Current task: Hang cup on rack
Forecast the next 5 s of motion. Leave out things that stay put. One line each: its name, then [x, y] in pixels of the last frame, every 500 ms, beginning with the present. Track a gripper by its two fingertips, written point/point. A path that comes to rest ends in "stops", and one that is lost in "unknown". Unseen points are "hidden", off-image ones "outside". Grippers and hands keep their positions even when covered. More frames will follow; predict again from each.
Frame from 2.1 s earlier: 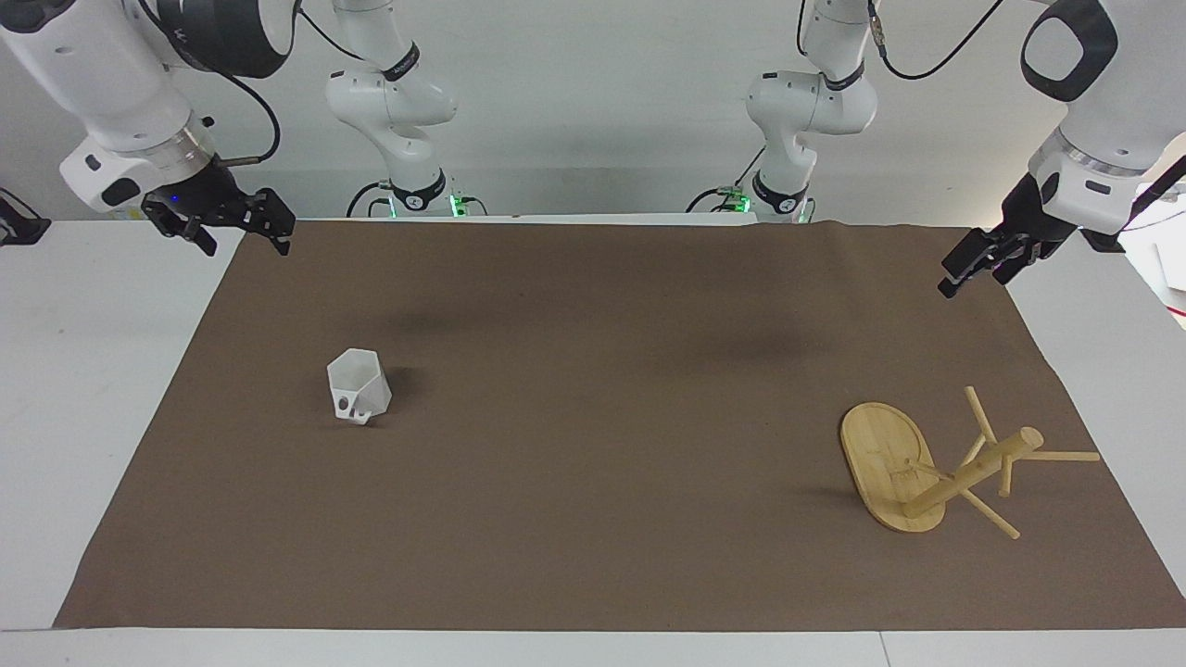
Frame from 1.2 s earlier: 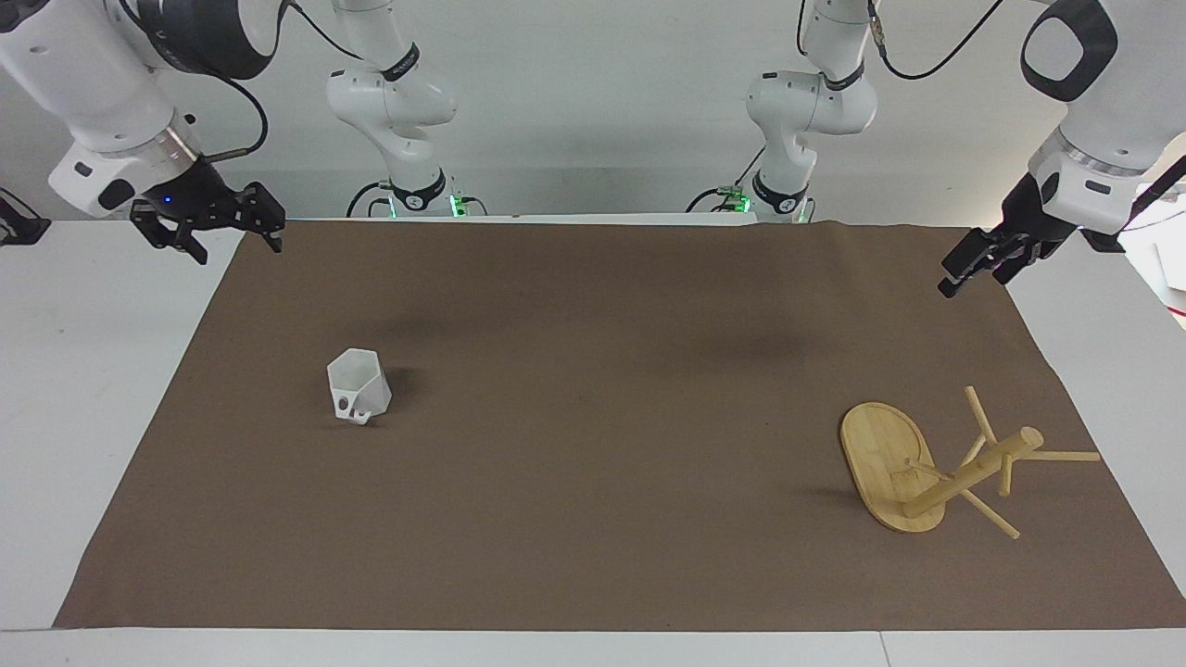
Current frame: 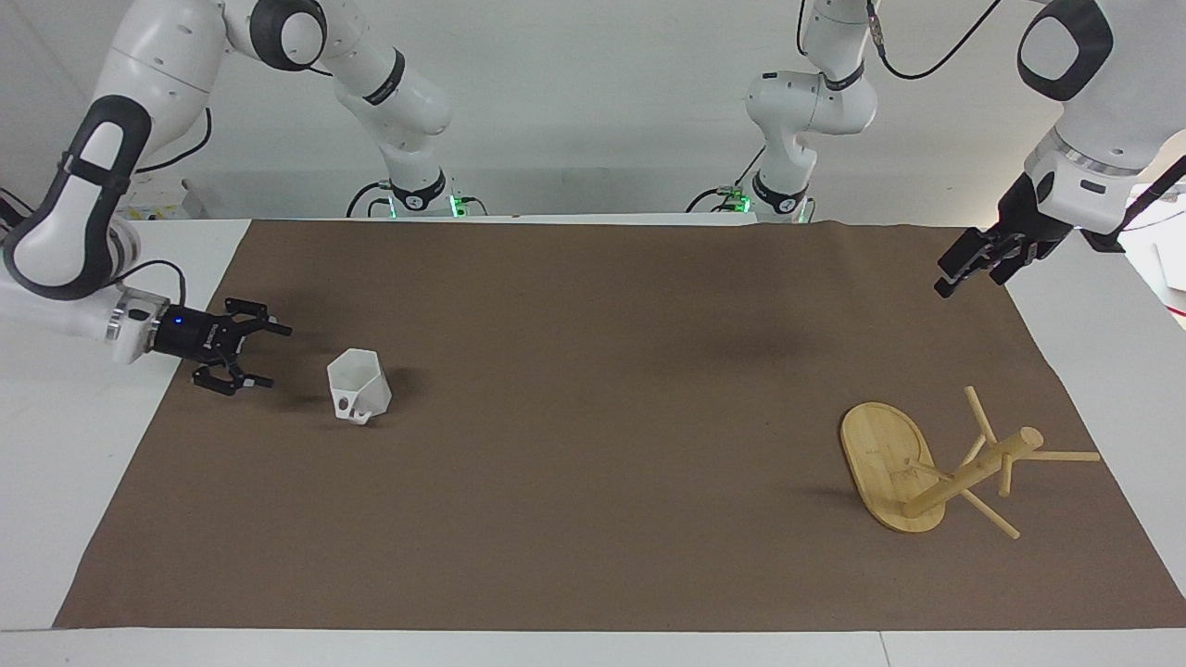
white faceted cup: [359, 385] [359, 385] [359, 385] [362, 383] [367, 378] [379, 373] [432, 377] [562, 371] [625, 365] [639, 365] [641, 369]
robot's left gripper: [946, 291]/[998, 278] [949, 277]/[1014, 272] [939, 275]/[1005, 272] [934, 273]/[999, 270] [919, 271]/[984, 271] [902, 270]/[968, 271] [863, 294]/[924, 288] [725, 339]/[776, 328] [653, 335]/[704, 324] [653, 354]/[688, 344] [667, 356]/[669, 355]
robot's right gripper: [275, 383]/[292, 336] [344, 401]/[357, 357] [348, 403]/[363, 358] [356, 407]/[371, 362] [375, 403]/[386, 360] [397, 399]/[405, 358] [434, 398]/[437, 363] [601, 395]/[603, 354] [639, 394]/[644, 354] [649, 393]/[655, 354] [647, 399]/[655, 361]

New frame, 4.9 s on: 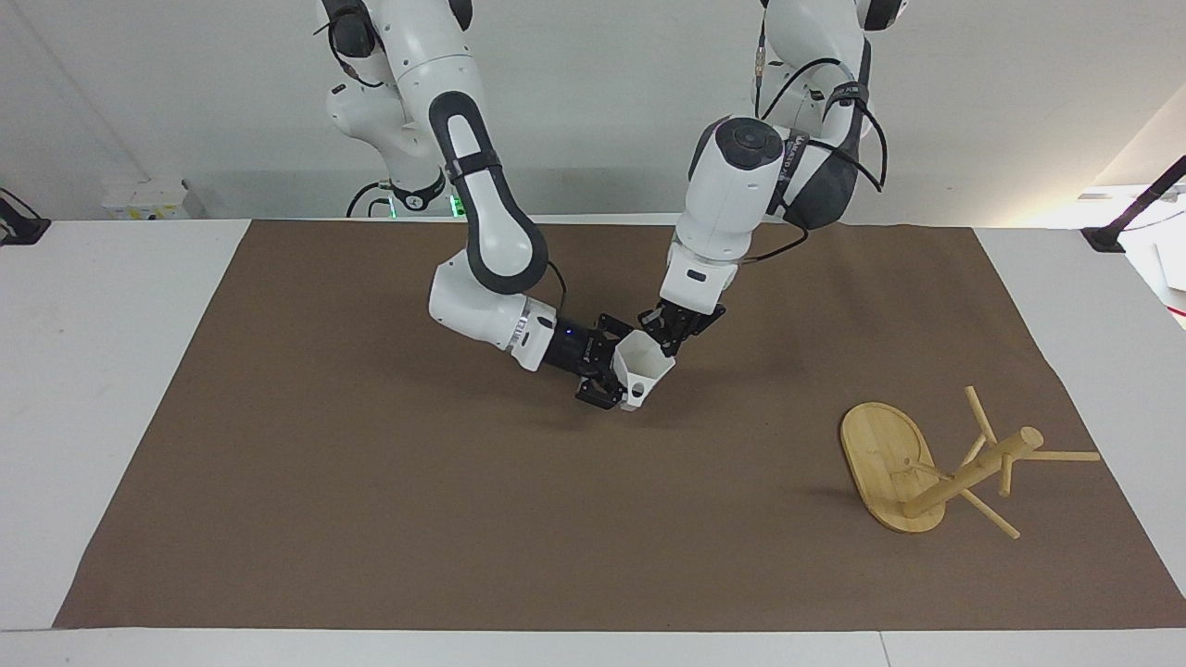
white faceted cup: [641, 369] [641, 371] [639, 376] [644, 382] [687, 410] [773, 444] [843, 446] [883, 448] [910, 463] [912, 484] [913, 480]
robot's left gripper: [667, 355]/[669, 354] [665, 357]/[667, 356] [664, 361]/[666, 360] [665, 362]/[667, 362] [703, 387]/[704, 387] [818, 423]/[819, 423] [864, 412]/[865, 412] [897, 413]/[897, 413] [921, 419]/[921, 417] [872, 404]/[896, 387] [903, 303]/[955, 292]
robot's right gripper: [647, 398]/[655, 360] [645, 401]/[653, 362] [628, 404]/[639, 357] [474, 413]/[484, 366] [336, 398]/[352, 349] [210, 292]/[266, 249] [188, 229]/[258, 219] [200, 226]/[266, 222] [212, 227]/[275, 228] [221, 230]/[284, 231] [221, 230]/[284, 230]

